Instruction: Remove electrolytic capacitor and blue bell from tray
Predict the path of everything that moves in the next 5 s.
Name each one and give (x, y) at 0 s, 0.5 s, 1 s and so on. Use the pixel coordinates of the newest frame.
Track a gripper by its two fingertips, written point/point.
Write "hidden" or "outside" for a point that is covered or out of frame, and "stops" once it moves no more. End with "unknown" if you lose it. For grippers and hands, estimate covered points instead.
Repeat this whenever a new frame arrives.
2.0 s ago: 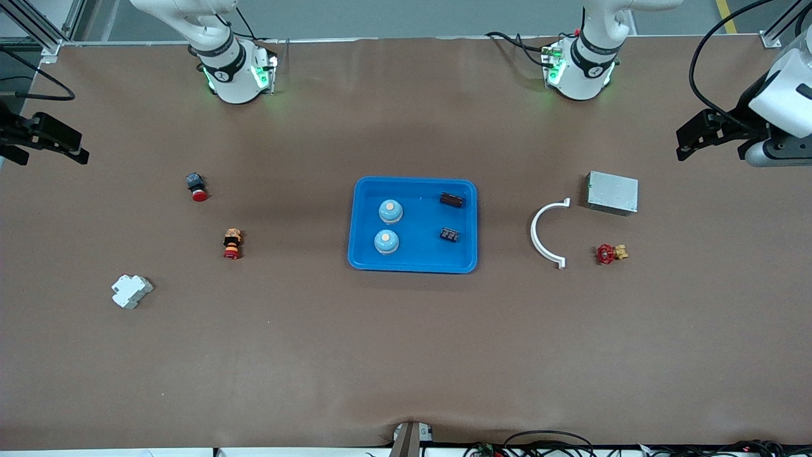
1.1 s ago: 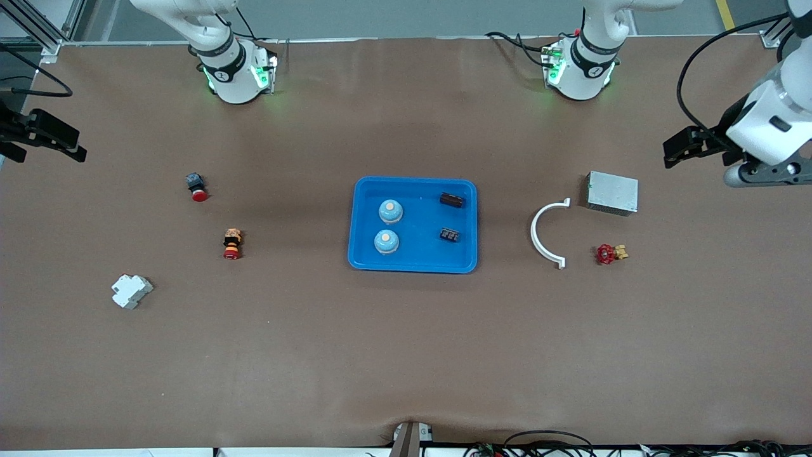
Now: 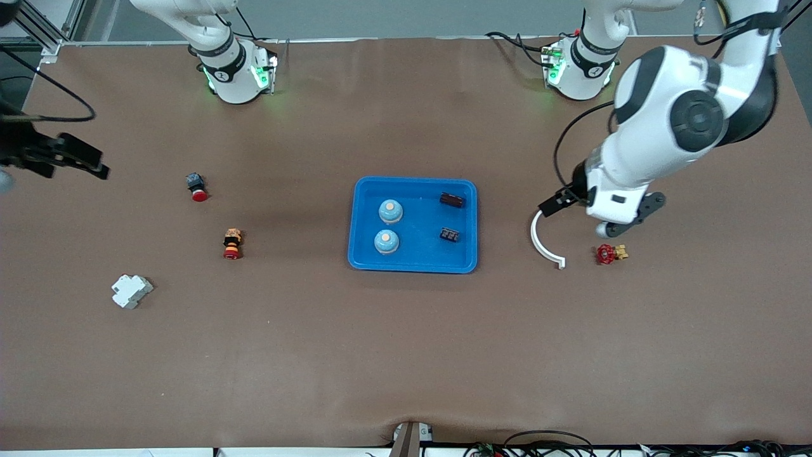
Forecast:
short black electrolytic capacitor: (449, 235) (449, 235) (449, 235) (449, 235) (449, 235) hidden hidden hidden hidden hidden (576, 237)
robot's left gripper: (545, 211)/(578, 190) (501, 230)/(526, 203) (468, 239)/(482, 212) (453, 247)/(460, 226) (446, 244)/(453, 225) (446, 239)/(450, 229) (471, 244)/(474, 233) (533, 241)/(536, 228) (567, 238)/(571, 226) (576, 242)/(580, 232) (572, 245)/(578, 228)
robot's right gripper: (56, 174)/(106, 175) (184, 159)/(225, 171) (292, 138)/(327, 154) (346, 154)/(375, 172) (361, 177)/(388, 195) (370, 194)/(396, 213) (372, 198)/(398, 216) (374, 199)/(399, 217) (376, 200)/(400, 219) (382, 202)/(399, 215) (380, 197)/(397, 210)

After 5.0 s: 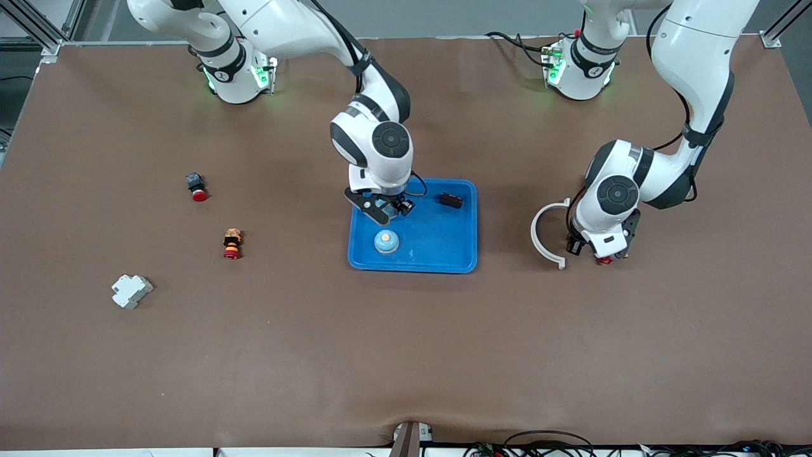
light blue bell: (390, 208) (341, 213) (255, 228) (192, 241) (173, 244) (167, 239) (170, 239) (183, 242) stops
robot's left gripper: (572, 245)/(578, 228) (557, 253)/(567, 222) (525, 246)/(535, 213) (479, 230)/(486, 197) (458, 231)/(464, 199) (449, 225)/(456, 194) (449, 223)/(457, 193) (449, 218)/(453, 198) (456, 224)/(458, 214) (487, 249)/(489, 238) (548, 261)/(552, 250)
robot's right gripper: (380, 197)/(397, 210) (331, 200)/(354, 211) (235, 217)/(261, 223) (179, 237)/(205, 238) (160, 241)/(184, 240) (155, 237)/(178, 235) (156, 236)/(179, 235) (173, 239)/(193, 239) (176, 241)/(196, 241) (168, 242)/(198, 242) (133, 246)/(167, 245)

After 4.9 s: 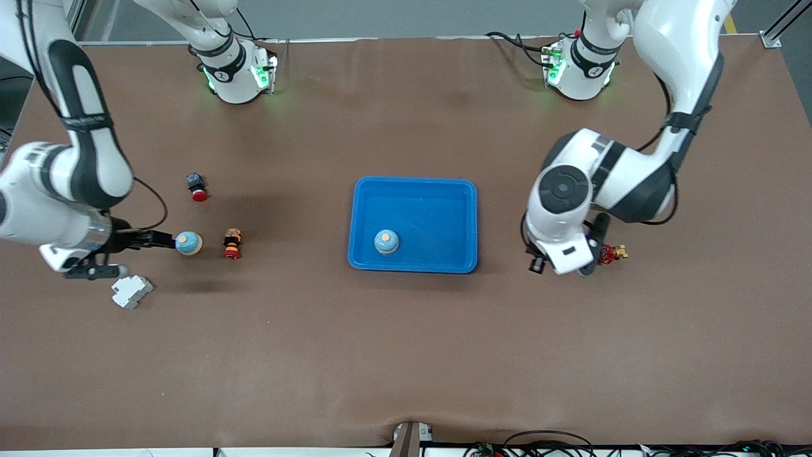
light blue bell: (386, 241) (386, 241) (386, 241) (386, 241) (386, 241) (386, 241) (386, 241) (386, 241) (386, 241) (380, 242) (353, 250)
robot's left gripper: (540, 259)/(543, 248) (598, 266)/(605, 256) (630, 269)/(639, 261) (644, 281)/(655, 275) (641, 284)/(651, 279) (631, 290)/(661, 275) (630, 294)/(666, 280) (626, 283)/(668, 269) (625, 269)/(669, 253) (638, 239)/(685, 225) (678, 188)/(729, 178)
robot's right gripper: (142, 245)/(174, 244) (136, 242)/(173, 247) (232, 213)/(267, 231) (328, 201)/(357, 223) (362, 213)/(387, 235) (368, 223)/(392, 244) (372, 227)/(395, 248) (374, 228)/(396, 248) (379, 233)/(394, 247) (377, 231)/(392, 246) (349, 240)/(367, 253)

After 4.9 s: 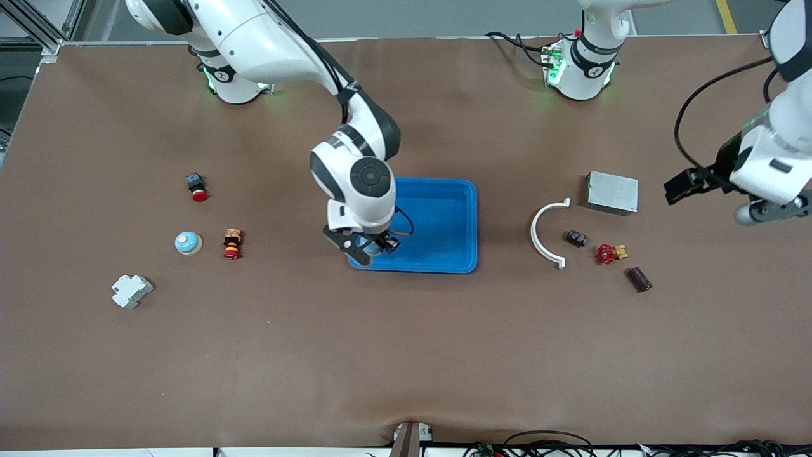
light blue bell: (374, 244) (300, 266) (230, 286) (193, 293) (167, 292) (164, 293) (170, 293) (175, 292) stops
robot's left gripper: (670, 201)/(720, 190) (697, 166)/(752, 160) (695, 163)/(749, 157) (702, 148)/(758, 142) (695, 149)/(750, 144) (694, 149)/(749, 144) (693, 149)/(748, 144) (689, 149)/(744, 144) stops
robot's right gripper: (366, 233)/(383, 247) (290, 258)/(312, 269) (216, 280)/(240, 287) (180, 290)/(204, 293) (148, 289)/(170, 289) (149, 293)/(171, 292) (155, 291)/(177, 290) (161, 290)/(182, 289) (161, 289)/(184, 288) (154, 289)/(187, 288) (125, 289)/(162, 286)

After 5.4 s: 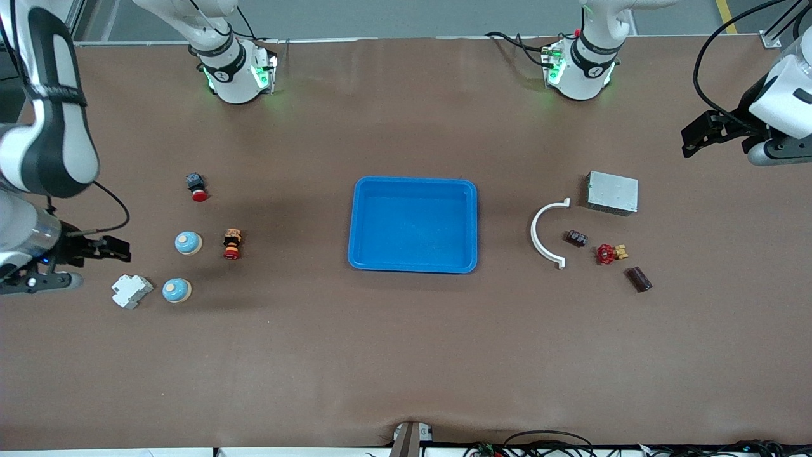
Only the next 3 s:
robot's right gripper: (83, 263)/(127, 258) (65, 237)/(114, 234) (70, 220)/(121, 218) (57, 197)/(109, 196) (45, 184)/(97, 184) (41, 175)/(93, 175) (41, 172)/(94, 172)

